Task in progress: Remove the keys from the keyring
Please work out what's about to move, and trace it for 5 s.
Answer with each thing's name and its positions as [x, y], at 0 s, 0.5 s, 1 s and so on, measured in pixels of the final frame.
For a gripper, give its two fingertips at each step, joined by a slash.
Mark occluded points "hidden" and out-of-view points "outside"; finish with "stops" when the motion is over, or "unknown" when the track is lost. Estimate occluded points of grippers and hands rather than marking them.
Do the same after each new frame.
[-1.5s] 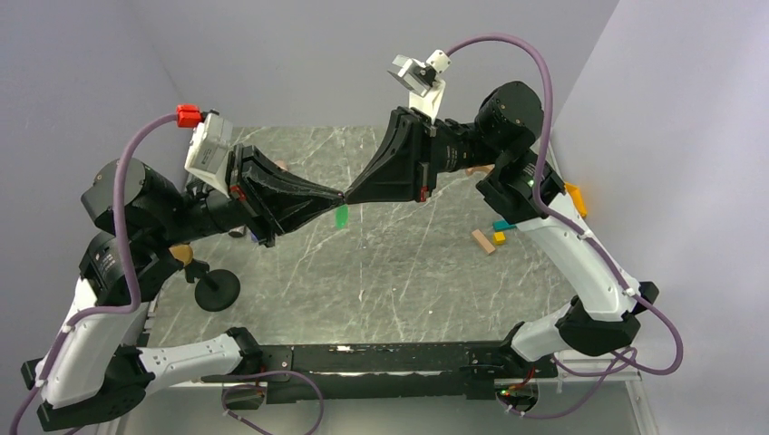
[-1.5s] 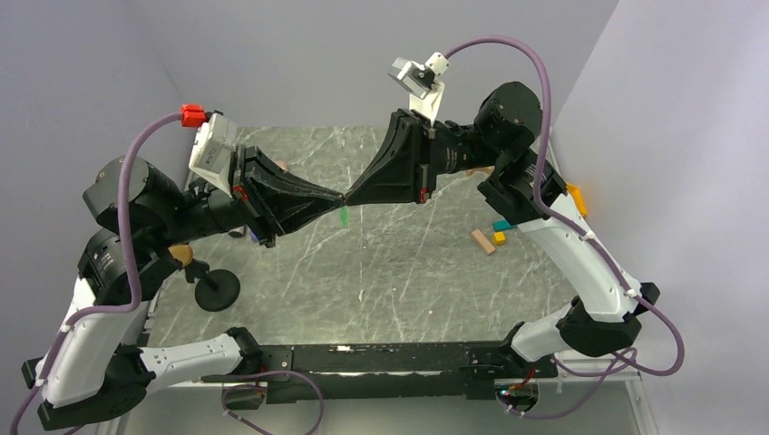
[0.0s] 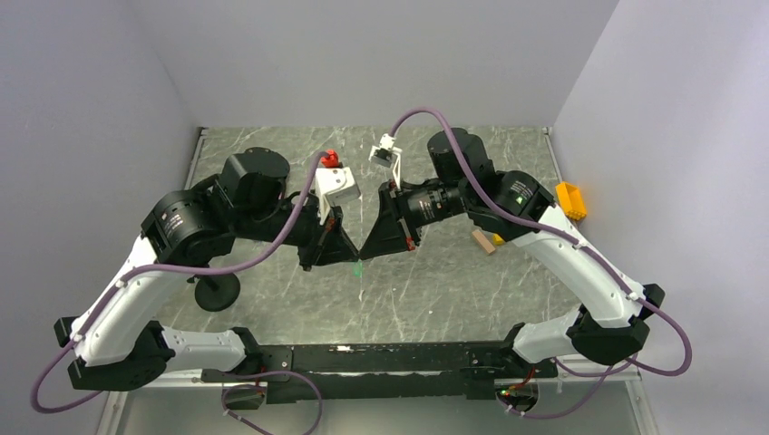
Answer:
key with green tag: [358, 269] [362, 267] [362, 261] [359, 251] [357, 254] [363, 254] [360, 254] [350, 249] hidden hidden hidden
small metal keyring: [359, 257] [359, 256] [358, 251] [362, 241] [359, 239] [363, 241] [362, 242] [358, 243] hidden hidden hidden
robot's left gripper: [359, 257]/[359, 257] [359, 252]/[359, 252] [360, 243]/[360, 243] [351, 242]/[351, 242] [352, 242]/[352, 242] [361, 239]/[361, 239] [357, 237]/[357, 237] [348, 238]/[348, 238] [338, 230]/[338, 230] [330, 220]/[330, 220] [330, 220]/[330, 220]
robot's right gripper: [359, 255]/[360, 255] [361, 250]/[361, 250] [353, 256]/[354, 251] [371, 239]/[367, 229] [364, 237]/[363, 232] [364, 234]/[364, 234] [362, 234]/[362, 234] [354, 236]/[354, 236] [346, 231]/[346, 231] [337, 221]/[337, 221] [336, 217]/[336, 217]

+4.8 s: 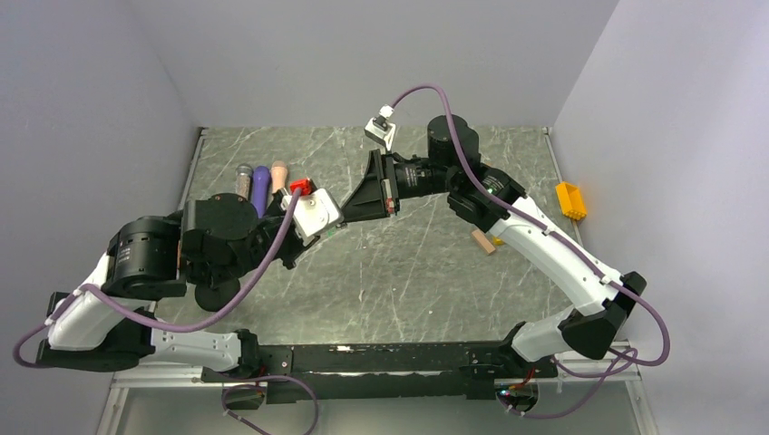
key with green tag: hidden hidden hidden [337, 222] [340, 215] [349, 215] [348, 210] [351, 208] [361, 215] [362, 217] [361, 223]
small metal keyring: hidden hidden hidden [340, 215] [344, 208] [354, 204] [355, 201] [356, 201] [356, 201] [358, 203] [359, 208]
robot's left gripper: [328, 219]/[328, 219] [330, 218]/[330, 219] [326, 210]/[335, 227] [263, 183]/[291, 227] [302, 208]/[316, 245] [320, 197]/[333, 231] [338, 192]/[347, 214] [343, 190]/[351, 208] [354, 198]/[358, 208] [358, 201]/[358, 201] [360, 210]/[360, 210]
robot's right gripper: [335, 217]/[335, 217] [337, 216]/[337, 216] [337, 216]/[337, 216] [341, 209]/[341, 209] [346, 203]/[346, 202] [356, 201]/[355, 201] [358, 197]/[357, 197] [358, 197]/[358, 197] [358, 197]/[358, 197] [358, 197]/[358, 197] [360, 206]/[360, 206]

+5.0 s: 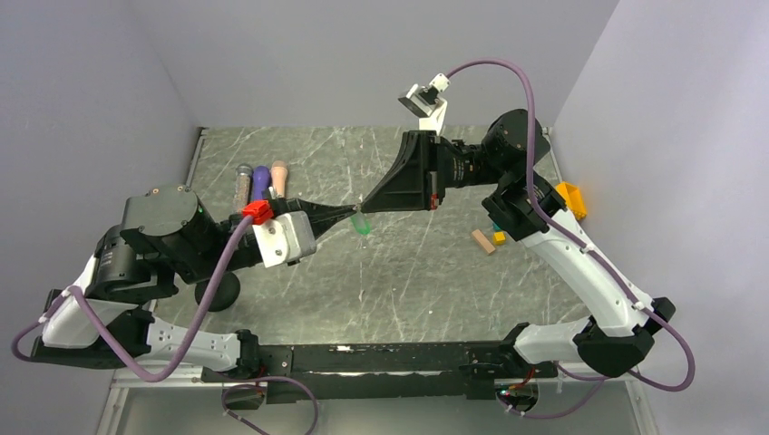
key with green tag: [361, 224] [365, 232] [373, 232] hidden hidden hidden [372, 248] [375, 231] [394, 204] [393, 209] [392, 199]
small metal keyring: [359, 208] [360, 220] [365, 228] hidden hidden hidden [369, 242] [379, 220] [398, 193] [395, 196] [395, 185]
robot's left gripper: [360, 210]/[360, 210] [363, 223]/[363, 223] [368, 235]/[368, 235] [370, 248]/[370, 248] [364, 245]/[367, 278] [352, 233]/[362, 289] [326, 226]/[339, 282] [350, 200]/[379, 246] [350, 188]/[385, 215] [351, 201]/[375, 231] [353, 183]/[368, 233]
robot's right gripper: [360, 206]/[360, 206] [363, 216]/[362, 216] [368, 226]/[368, 226] [370, 239]/[370, 239] [363, 246]/[363, 246] [367, 248]/[367, 248] [367, 243]/[367, 243] [379, 208]/[379, 207] [398, 190]/[398, 190] [395, 190]/[395, 190] [398, 177]/[397, 177]

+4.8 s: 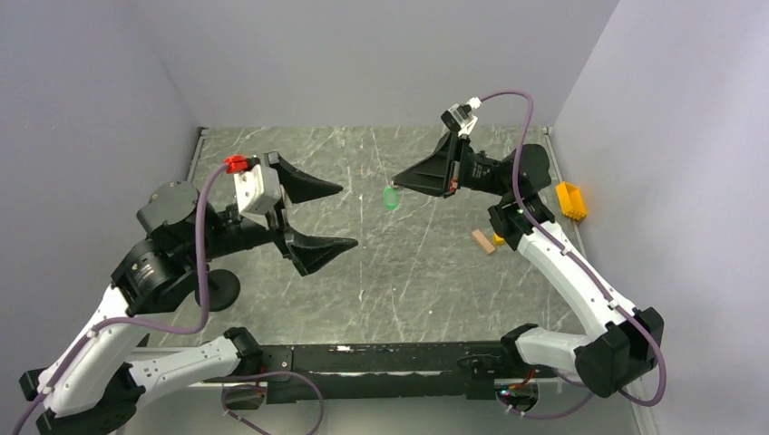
robot's left gripper: [344, 188]/[359, 237] [370, 168]/[383, 209] [381, 168]/[391, 203] [394, 182]/[400, 213] [395, 181]/[401, 208] [398, 181]/[404, 205] [398, 188]/[400, 198] [400, 189]/[402, 197] [397, 188]/[400, 196] [402, 189]/[404, 195] [402, 197]/[405, 202]

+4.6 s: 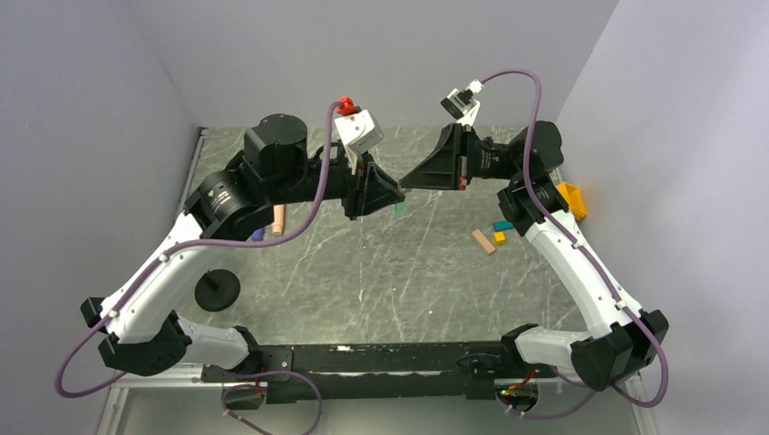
key with green tag: [399, 205] [401, 208] [406, 209] [410, 205] [408, 196] [405, 188] [399, 189] [392, 195] [378, 202] [355, 210] [340, 218]
small metal keyring: [401, 187] [402, 192] [405, 194] [410, 200] [416, 212] [422, 223] [421, 227] [417, 230] [412, 233] [410, 250] [400, 248]
robot's left gripper: [402, 190]/[405, 196] [402, 197]/[405, 202] [404, 199]/[407, 202] [413, 199]/[413, 200] [410, 179]/[409, 179] [409, 173]/[407, 173] [403, 175]/[403, 176] [396, 181]/[397, 182] [381, 187]/[383, 189] [357, 195]/[359, 198] [338, 206]/[341, 209]
robot's right gripper: [399, 182]/[399, 182] [399, 187]/[399, 187] [402, 189]/[401, 189] [411, 191]/[410, 191] [417, 208]/[417, 208] [421, 216]/[421, 216] [421, 218]/[421, 218] [415, 221]/[415, 221] [409, 222]/[409, 221] [410, 245]/[411, 245] [398, 247]/[398, 247]

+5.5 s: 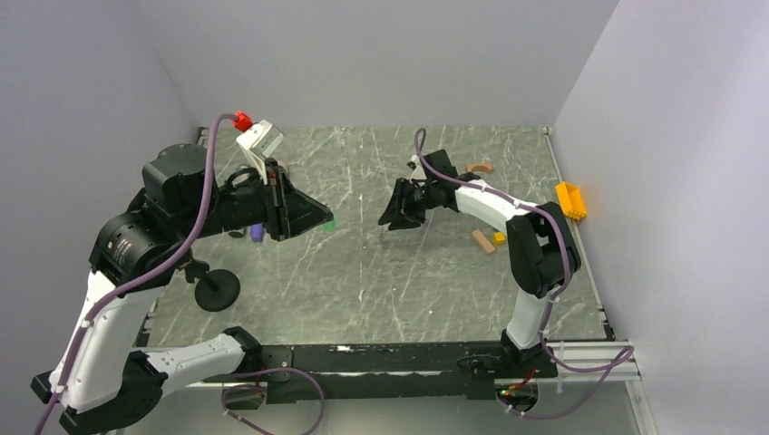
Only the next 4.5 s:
key with green tag: [329, 224] [332, 224] [344, 224] [346, 251] [342, 298] [340, 321] stops
robot's left gripper: [328, 211]/[331, 214] [329, 210]/[332, 213] [341, 213]/[345, 215] [351, 213]/[351, 213] [353, 212]/[353, 212] [338, 205]/[371, 207] [286, 225]/[322, 228] [232, 239]/[268, 233] [225, 227]/[260, 223] [230, 216]/[265, 215]
robot's right gripper: [379, 223]/[389, 228] [382, 222]/[396, 228] [392, 215]/[415, 221] [406, 218]/[432, 222] [416, 230]/[444, 232] [424, 235]/[454, 236] [426, 238]/[457, 237] [428, 239]/[458, 237] [437, 247]/[467, 245] [440, 248]/[469, 249]

